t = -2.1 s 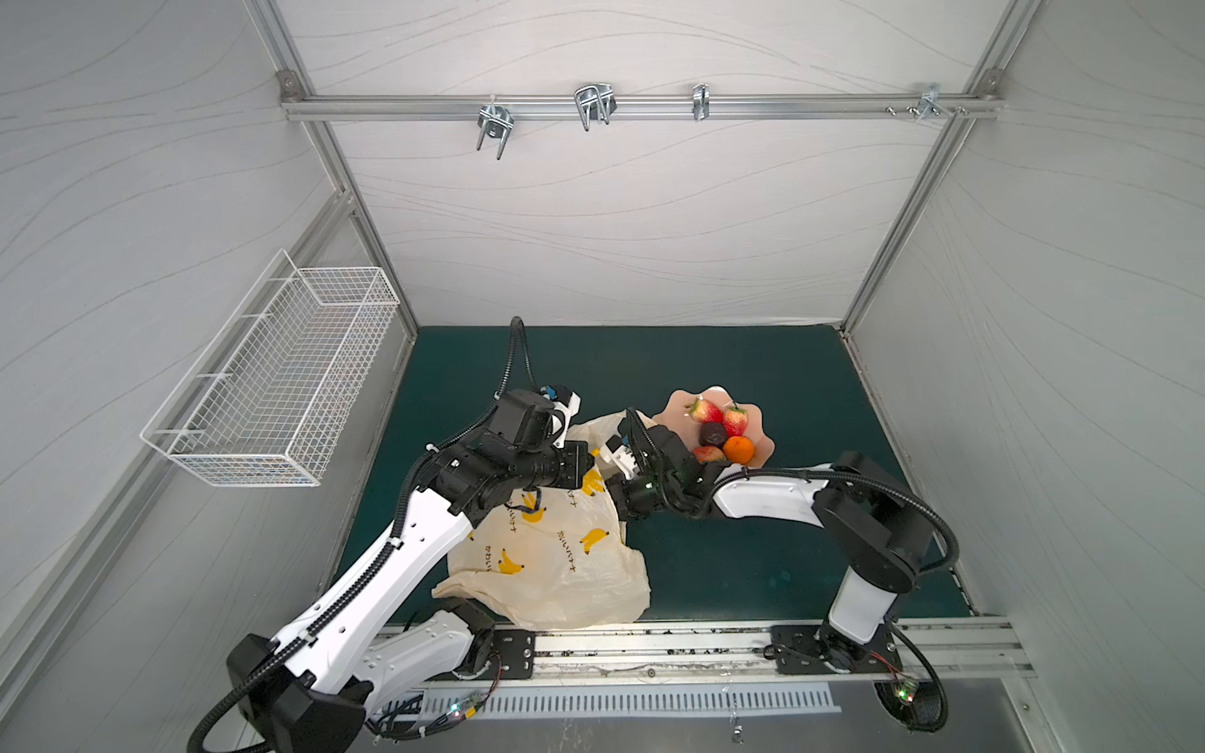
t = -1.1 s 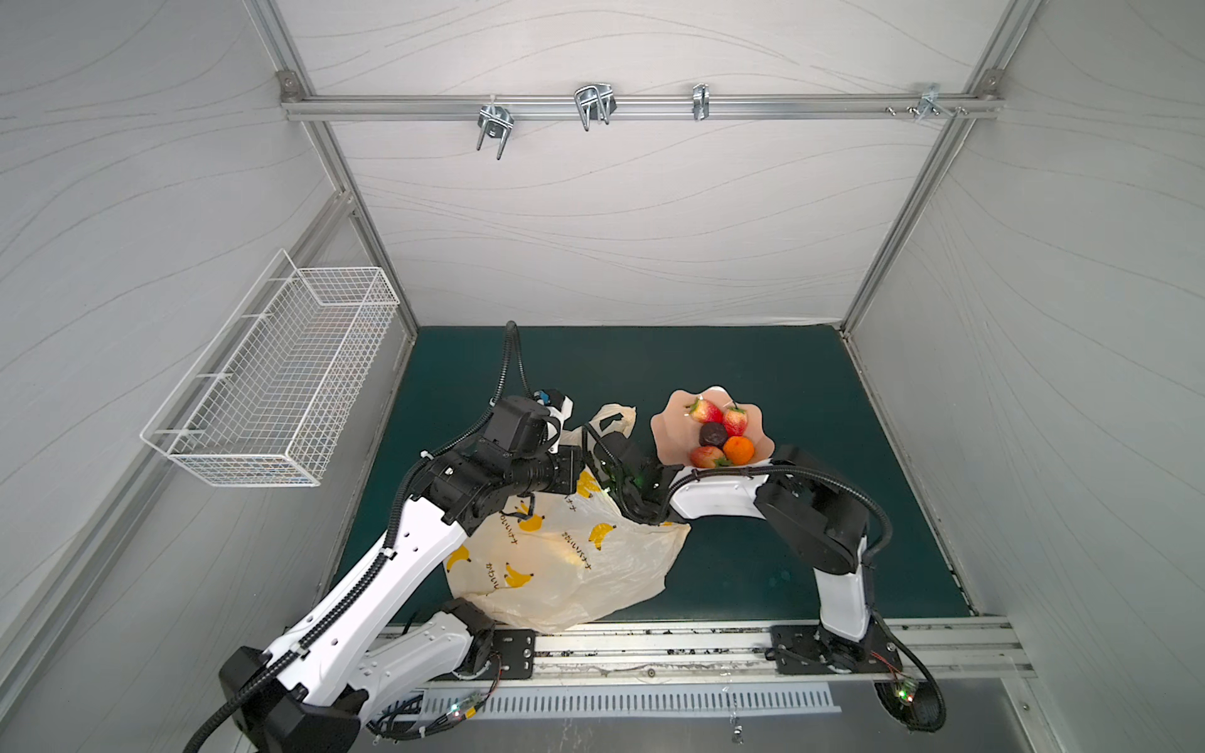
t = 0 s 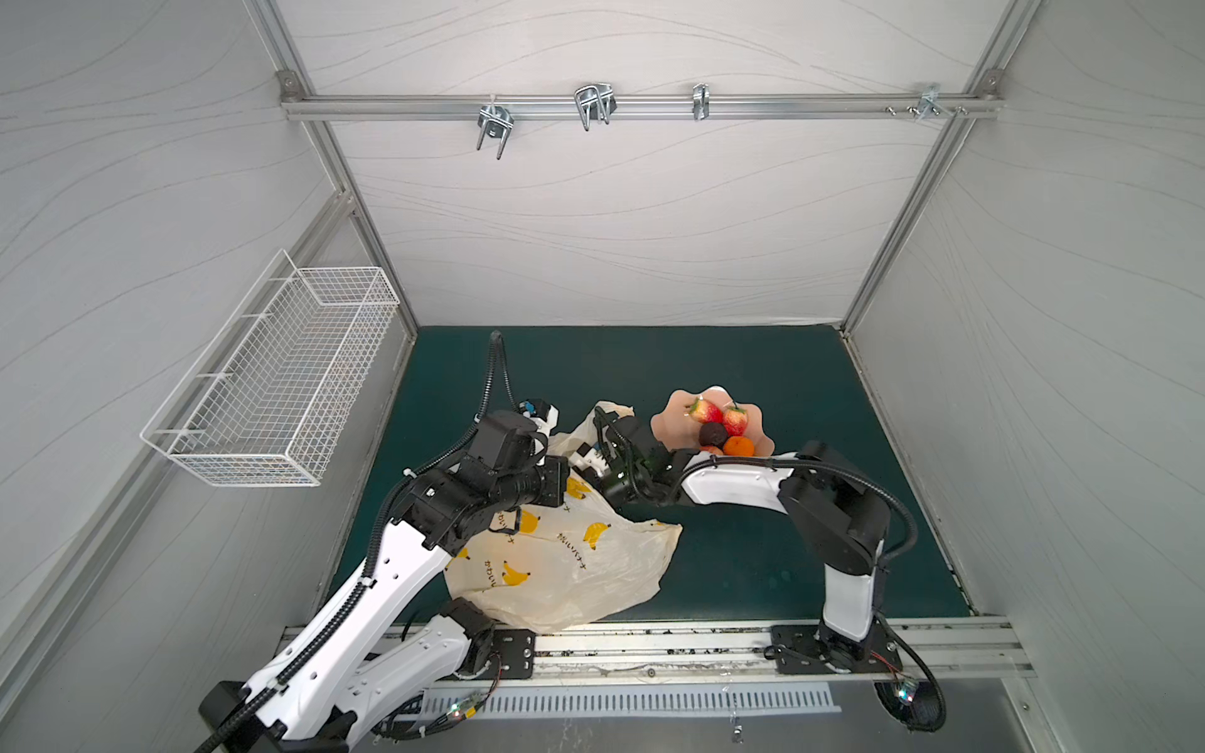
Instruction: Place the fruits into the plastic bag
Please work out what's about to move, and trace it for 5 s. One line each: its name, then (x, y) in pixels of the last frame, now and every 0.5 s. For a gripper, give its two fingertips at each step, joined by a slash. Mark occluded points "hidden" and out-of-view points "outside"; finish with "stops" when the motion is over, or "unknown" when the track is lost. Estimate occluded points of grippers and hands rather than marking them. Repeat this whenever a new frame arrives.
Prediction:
red strawberry: (704, 410) hidden hidden hidden hidden hidden hidden hidden (712, 384) (704, 402) (691, 433)
right gripper: (565, 476)/(584, 508) (608, 459)/(629, 491) (653, 439)/(666, 460) (693, 416)/(712, 438) (691, 409)/(712, 427) (689, 409)/(714, 425) (692, 409)/(716, 424) (696, 404)/(717, 418) (700, 384)/(716, 399) (695, 389)/(708, 408) (682, 418)/(697, 442)

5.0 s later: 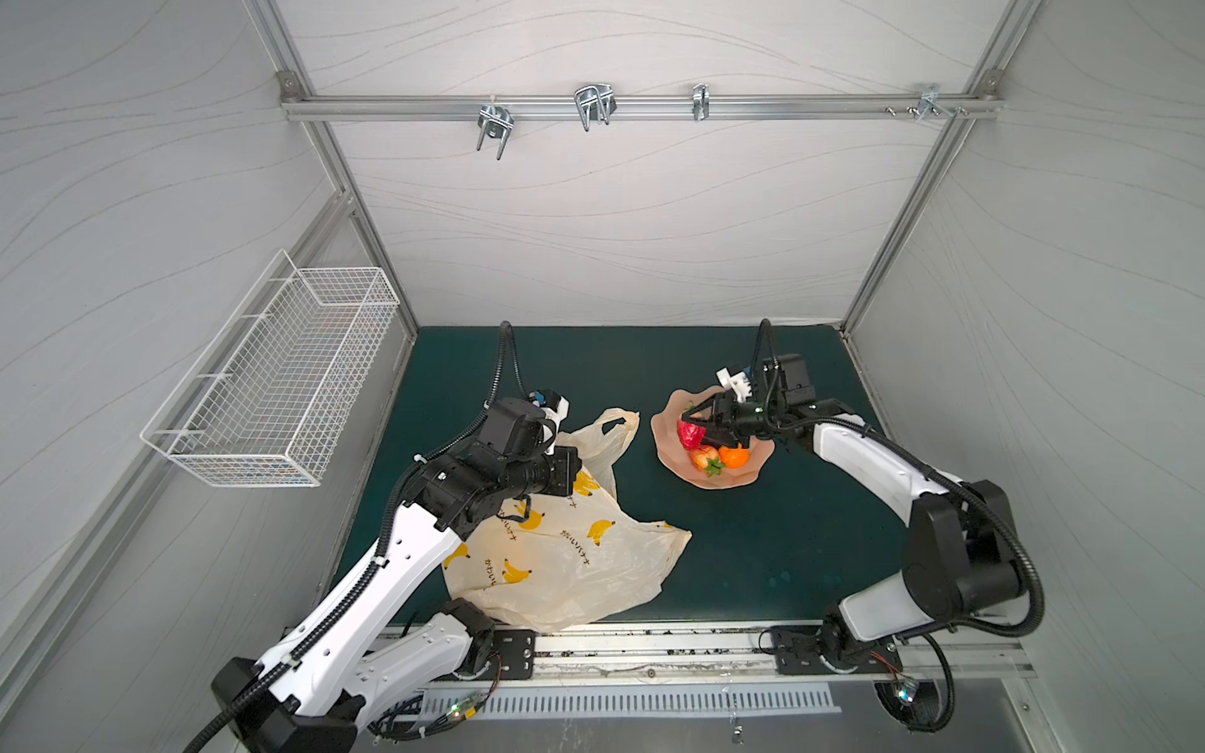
red strawberry: (691, 433) (658, 475) hidden hidden hidden hidden hidden hidden hidden hidden hidden
right gripper: (682, 418)/(697, 442) (647, 459)/(667, 481) (605, 479)/(622, 501) (574, 491)/(588, 513) (544, 502)/(558, 523) (558, 485)/(579, 518) (588, 470)/(619, 500) (638, 454)/(668, 475) (691, 437)/(713, 452) (690, 448)/(718, 452) (687, 454)/(719, 452)

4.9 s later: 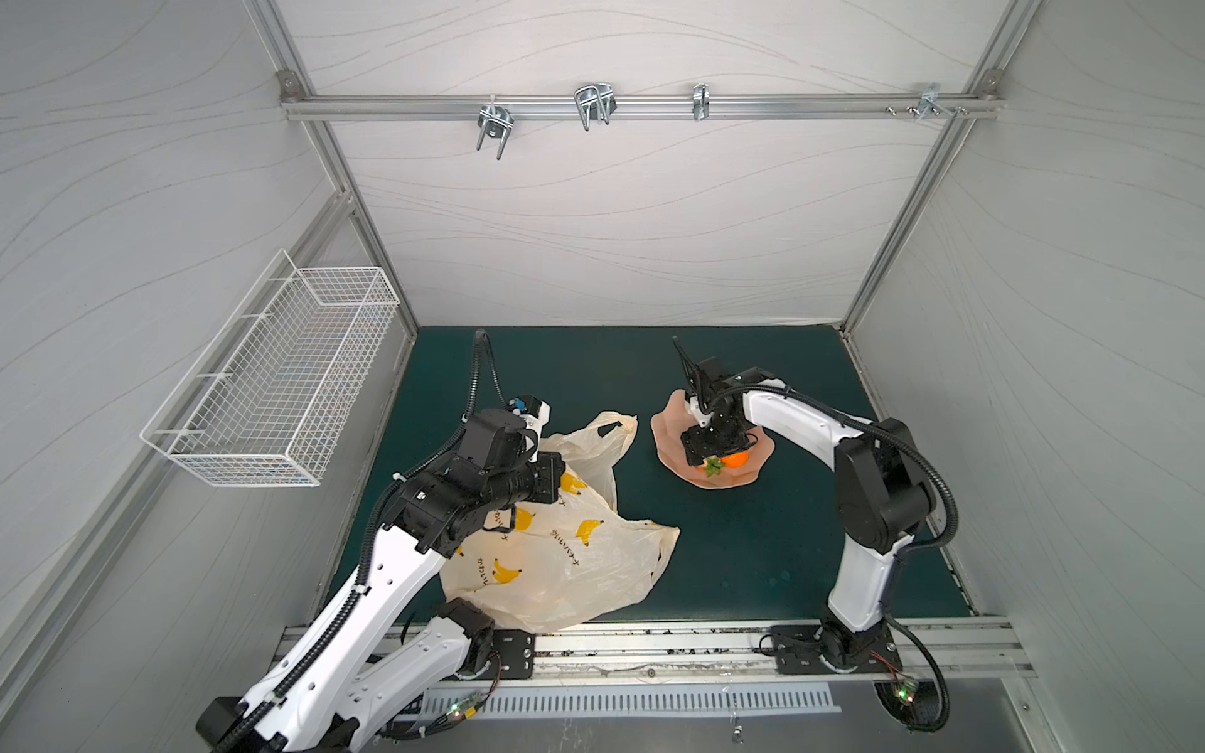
red-yellow fruit with green leaves: (706, 457) (703, 450) (701, 442) (691, 413) (658, 442) (631, 480) hidden hidden hidden hidden hidden
right gripper: (687, 456)/(719, 454) (688, 447)/(716, 445) (689, 438)/(712, 437) (683, 408)/(701, 418) (651, 436)/(671, 450) (612, 477)/(632, 494) (577, 488)/(592, 508) (552, 492)/(566, 515) (555, 482)/(573, 514) (574, 470)/(599, 507) (608, 466)/(638, 493)

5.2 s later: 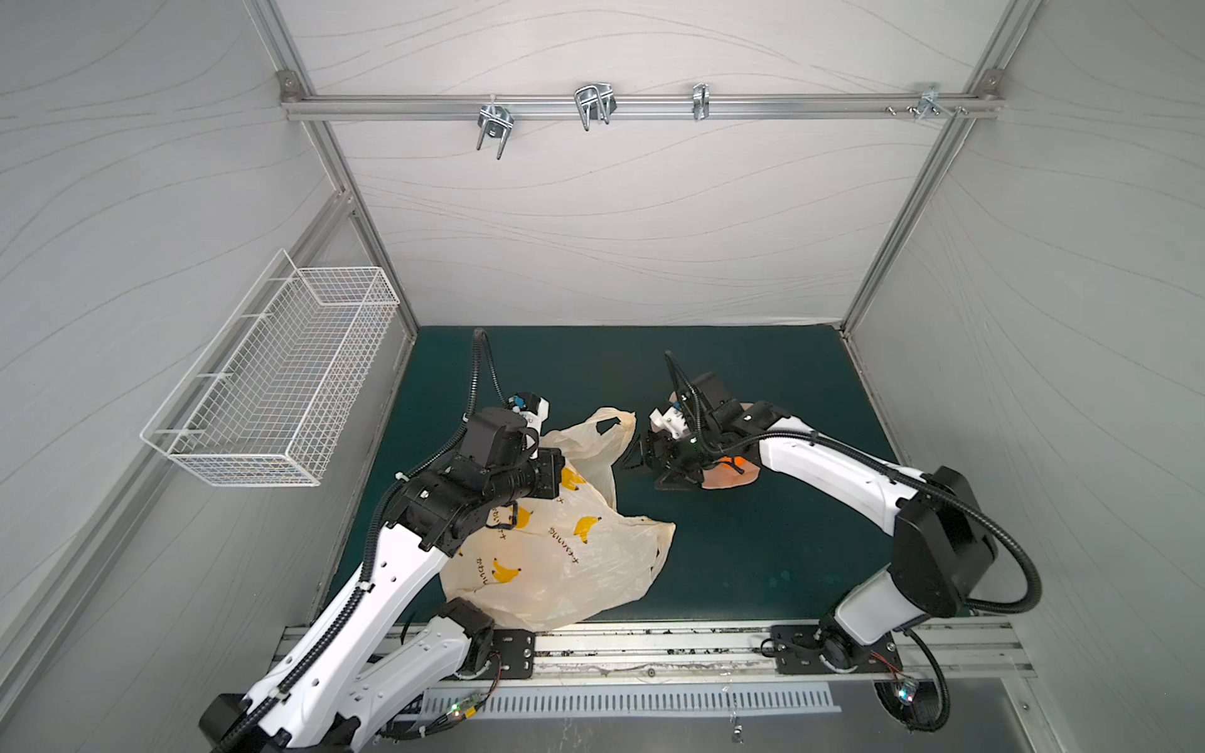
orange: (730, 454) (730, 454) (730, 454) (730, 454) (730, 454) (730, 456) (730, 448) (712, 443) (691, 439) (679, 443) (643, 463)
right gripper: (625, 465)/(657, 486) (689, 448)/(721, 456) (704, 450)/(737, 452) (713, 454)/(748, 451) (712, 459)/(749, 454) (714, 459)/(747, 454) (716, 451)/(744, 446) (699, 439)/(724, 447) (678, 432)/(703, 448) (666, 434)/(690, 452) (630, 453)/(656, 470)

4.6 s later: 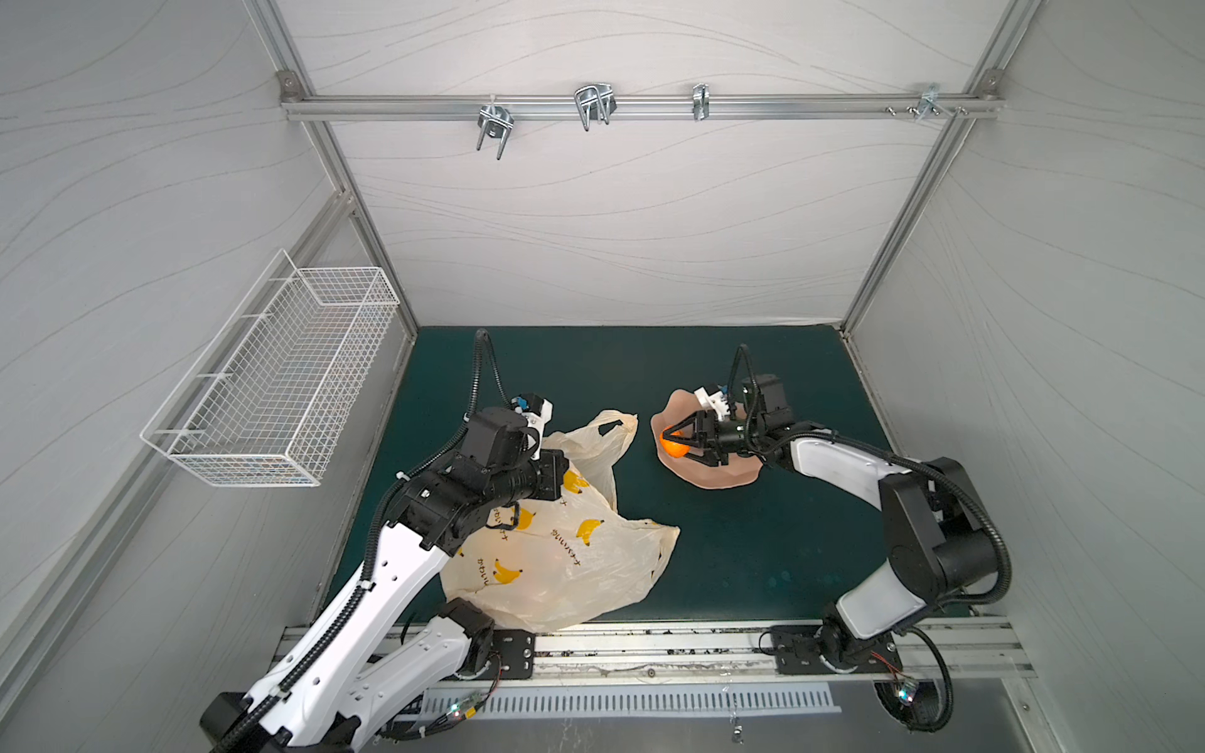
orange: (676, 444) (631, 469) hidden hidden hidden hidden hidden hidden hidden hidden hidden
right gripper: (663, 435)/(687, 454) (618, 460)/(644, 475) (588, 469)/(609, 487) (563, 477)/(578, 497) (565, 482)/(580, 503) (550, 505)/(565, 524) (539, 509)/(554, 531) (544, 502)/(560, 528) (555, 491)/(573, 522) (572, 468)/(603, 510) (594, 456)/(618, 486)

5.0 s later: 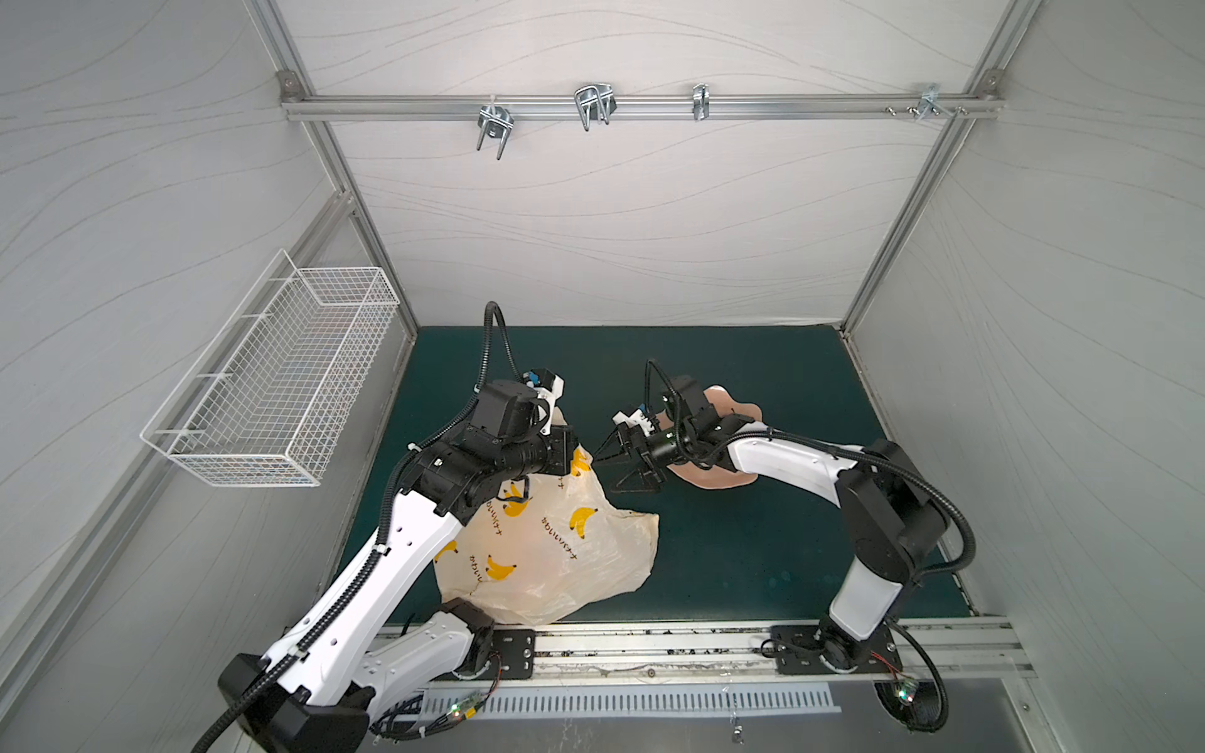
banana-print plastic bag: (544, 525) (547, 518) (553, 516) (562, 517) (568, 519) stops
left gripper: (574, 442)/(574, 450) (584, 428)/(584, 436) (587, 426)/(587, 434) (585, 437)/(585, 444) (579, 450)/(579, 458) (576, 453)/(575, 464) (570, 457)/(567, 476) (581, 457)/(572, 481) (605, 468)/(586, 492) (630, 486)/(582, 495) (641, 491)/(584, 494)
right gripper: (591, 457)/(616, 488) (636, 432)/(658, 461) (681, 419)/(708, 442) (720, 417)/(754, 431) (725, 421)/(755, 430) (720, 426)/(748, 432) stops

